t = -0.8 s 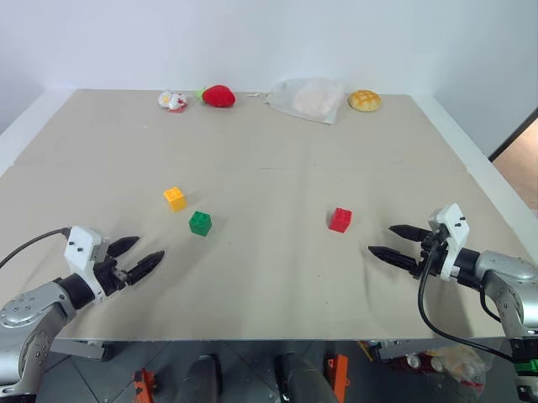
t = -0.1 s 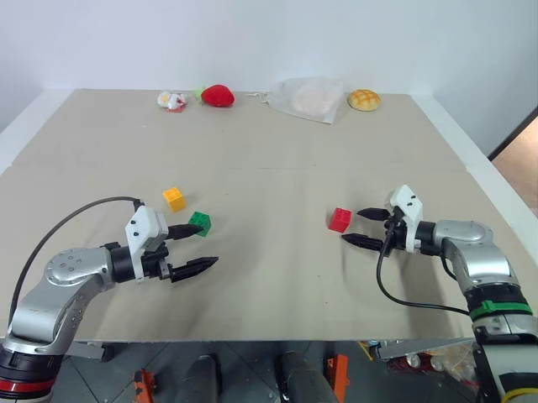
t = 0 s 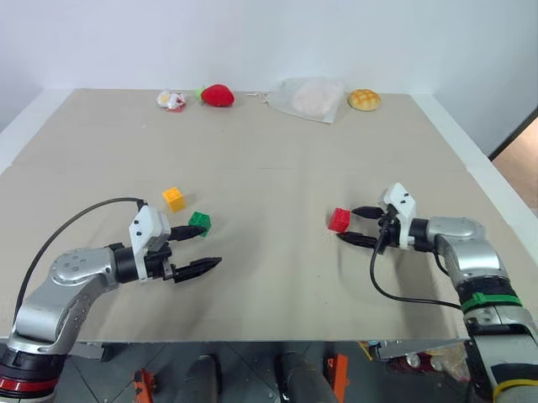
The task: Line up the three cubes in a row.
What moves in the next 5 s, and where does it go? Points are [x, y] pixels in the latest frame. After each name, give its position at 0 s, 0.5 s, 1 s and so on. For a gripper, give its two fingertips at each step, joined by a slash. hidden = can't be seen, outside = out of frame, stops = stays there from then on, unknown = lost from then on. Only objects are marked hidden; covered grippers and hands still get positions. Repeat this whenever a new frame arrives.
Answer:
red cube: [340, 220] [337, 222] [318, 239] [320, 251] [326, 253] stops
green cube: [200, 223] [200, 223] [200, 223] [200, 223] [200, 223] [200, 223] [200, 223] [200, 223] [203, 216] [244, 224] [270, 235]
left gripper: [207, 229]/[222, 259] [208, 226]/[224, 256] [202, 234]/[216, 264] [202, 240]/[213, 272] [195, 237]/[209, 265] [173, 235]/[192, 256] [173, 230]/[195, 245] [187, 221]/[210, 233] [197, 213]/[217, 221] [241, 221]/[254, 234] [268, 230]/[278, 248]
right gripper: [351, 211]/[336, 234] [340, 219]/[326, 231] [320, 232]/[310, 251] [322, 241]/[313, 263] [325, 241]/[317, 269] [349, 208]/[344, 239] [338, 189]/[336, 221] [312, 192]/[312, 225] [306, 199]/[306, 233] [330, 201]/[325, 232] [359, 202]/[349, 229]

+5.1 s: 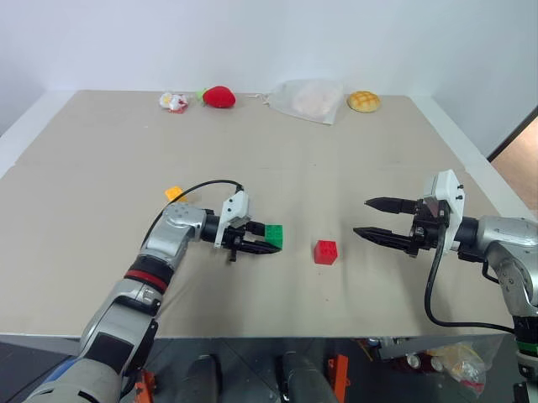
green cube: [273, 237] [279, 246] stops
yellow cube: [176, 198] [176, 198] [176, 198] [176, 198] [176, 198] [176, 198] [177, 197] [177, 196] [214, 217] [226, 234] [232, 241]
left gripper: [272, 231]/[281, 249] [277, 240]/[285, 258] [281, 237]/[286, 264] [245, 230]/[247, 262] [153, 209]/[177, 227] [149, 201]/[174, 216] [157, 194]/[180, 207] [173, 195]/[190, 201] [213, 213]/[225, 228] [225, 229]/[234, 246] [231, 235]/[240, 254]
right gripper: [365, 202]/[353, 229] [366, 203]/[352, 229] [363, 200]/[351, 227] [357, 196]/[346, 223] [311, 191]/[305, 223] [291, 190]/[284, 220] [283, 191]/[276, 221] [285, 192]/[277, 223] [303, 191]/[295, 221] [324, 195]/[315, 224] [340, 202]/[330, 230]

